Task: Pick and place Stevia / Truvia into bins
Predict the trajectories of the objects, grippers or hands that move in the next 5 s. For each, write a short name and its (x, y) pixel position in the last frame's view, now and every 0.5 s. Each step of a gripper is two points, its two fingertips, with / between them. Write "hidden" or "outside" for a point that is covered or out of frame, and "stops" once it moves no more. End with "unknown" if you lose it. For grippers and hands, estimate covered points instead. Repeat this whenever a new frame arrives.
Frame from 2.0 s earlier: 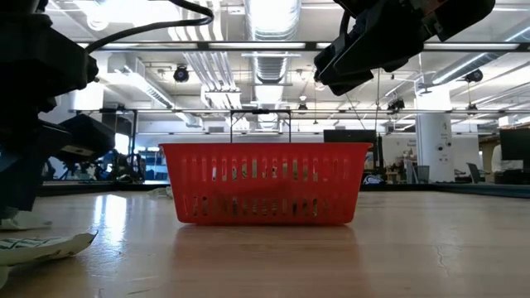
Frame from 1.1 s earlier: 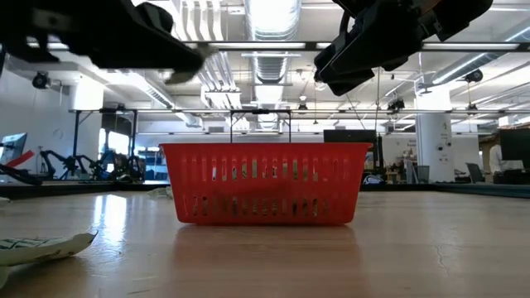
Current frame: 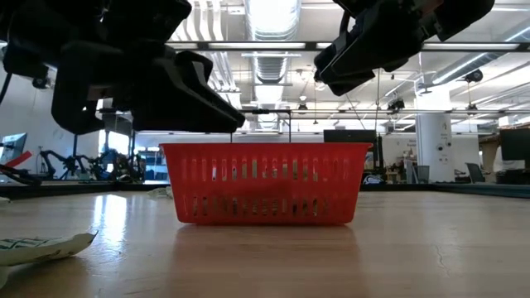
robot's left gripper: (239, 123)/(233, 127) (196, 117)/(187, 117) (160, 133)/(149, 135) (150, 152)/(141, 158) (151, 152)/(142, 158) (152, 151)/(143, 157) (153, 150)/(145, 156) (154, 149)/(146, 155) (155, 149)/(147, 155) (94, 177)/(83, 179) (42, 178)/(33, 175)
robot's right gripper: (332, 74)/(324, 80) (307, 118)/(305, 118) (295, 169)/(293, 167) (296, 193)/(295, 191) (302, 199)/(302, 197) (297, 185)/(297, 185) (290, 135)/(289, 135) (306, 106)/(305, 107) (305, 111)/(295, 116) (318, 116)/(304, 125) (328, 114)/(315, 122)

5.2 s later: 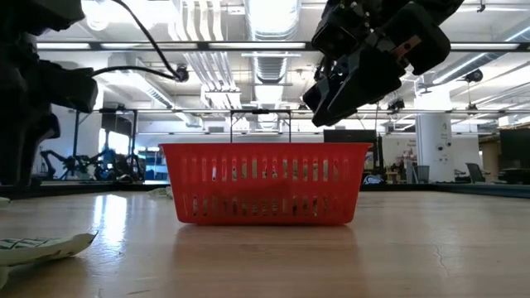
white sweetener packet: (2, 202) (2, 202) (2, 202) (3, 202) (31, 186) (119, 109) (193, 103) (223, 123) hidden hidden hidden
robot's left gripper: (21, 183)/(12, 181) (3, 187)/outside outside outside (18, 198)/(16, 197) (118, 126)/(116, 126) (211, 81)/(210, 81) (234, 123)/(232, 123) (235, 126)/(225, 128) (237, 143)/(233, 140) (223, 123)/(217, 119)
robot's right gripper: (329, 115)/(316, 124) (329, 117)/(317, 124) (328, 117)/(317, 124) (327, 117)/(317, 123) (317, 126)/(311, 129) (305, 138)/(302, 138) stops

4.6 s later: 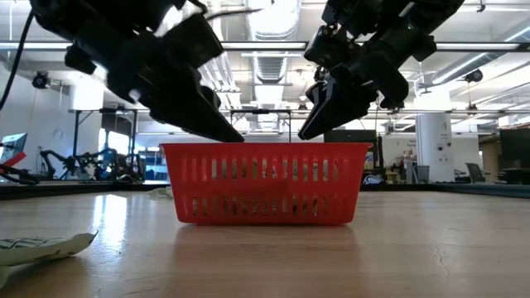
robot's left gripper: (238, 142)/(233, 139) (215, 118)/(212, 116) (174, 139)/(175, 140) (154, 153)/(153, 153) (151, 157)/(150, 158) (152, 157)/(151, 158) (153, 156)/(152, 157) (155, 155)/(154, 155) (155, 155)/(154, 155) (151, 149)/(150, 156) (169, 164)/(164, 170)
robot's right gripper: (304, 138)/(301, 138) (303, 137)/(300, 137) (275, 138)/(274, 137) (257, 184)/(256, 183) (257, 205)/(256, 203) (254, 193)/(254, 193) (248, 142)/(248, 142) (283, 96)/(283, 96) (288, 116)/(282, 119) (265, 120)/(257, 124) (279, 138)/(273, 140)

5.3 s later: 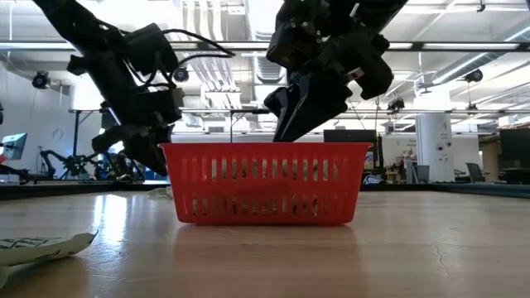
white sweetener packet: (175, 193) (167, 194) (160, 194) (157, 195) (157, 194) (160, 190) hidden hidden (219, 68) hidden hidden
robot's left gripper: (173, 167)/(165, 173) (177, 188)/(169, 195) (178, 185)/(171, 190) (156, 187)/(151, 191) (152, 196)/(148, 198) (156, 190)/(156, 191) (188, 161)/(187, 161) (225, 101)/(224, 101) (227, 95)/(226, 95) (230, 140)/(222, 139) (204, 117)/(189, 109)
robot's right gripper: (283, 142)/(277, 144) (282, 142)/(277, 143) (285, 145)/(279, 146) (285, 145)/(280, 147) (285, 145)/(280, 147) (285, 145)/(280, 147) (281, 159)/(279, 158) (293, 169)/(291, 167) (299, 178)/(298, 176) (293, 176)/(292, 175) (273, 171)/(271, 169)

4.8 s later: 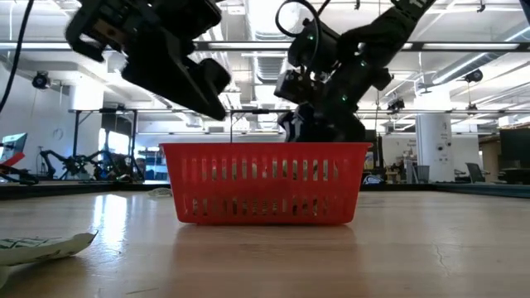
beige sweetener packet: hidden hidden hidden hidden hidden hidden (286, 109) (275, 111) hidden hidden hidden
robot's left gripper: (220, 118)/(205, 111) (176, 135)/(167, 133) (163, 143)/(159, 149) (162, 143)/(158, 149) (163, 142)/(159, 148) (161, 144)/(156, 151) (160, 146)/(155, 152) (159, 146)/(154, 153) (151, 134)/(150, 143) (159, 165)/(158, 169) (158, 179)/(158, 179)
robot's right gripper: (278, 170)/(276, 170) (273, 170)/(270, 168) (279, 192)/(275, 188) (282, 197)/(281, 192) (284, 194)/(284, 193) (286, 141)/(286, 141) (292, 113)/(292, 113) (285, 116)/(274, 121) (301, 116)/(288, 123) (317, 128)/(305, 133) (317, 128)/(305, 133)

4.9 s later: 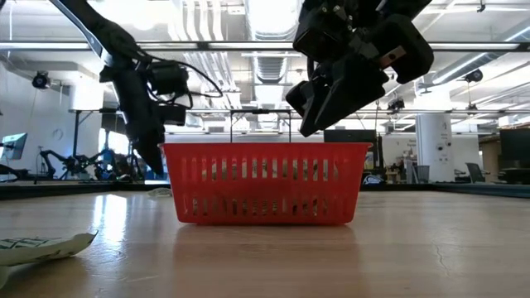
robot's left gripper: (159, 174)/(159, 174) (154, 193)/(154, 194) (152, 193)/(152, 193) (158, 167)/(158, 167) (190, 123)/(190, 123) (220, 97)/(219, 97) (222, 139)/(220, 138) (210, 141)/(205, 147) (182, 170)/(181, 174) (173, 195)/(171, 197) (173, 193)/(173, 194)
robot's right gripper: (317, 128)/(305, 134) (316, 128)/(305, 133) (315, 129)/(305, 133) (301, 150)/(297, 149) (302, 158)/(300, 157) (316, 171)/(316, 170) stops

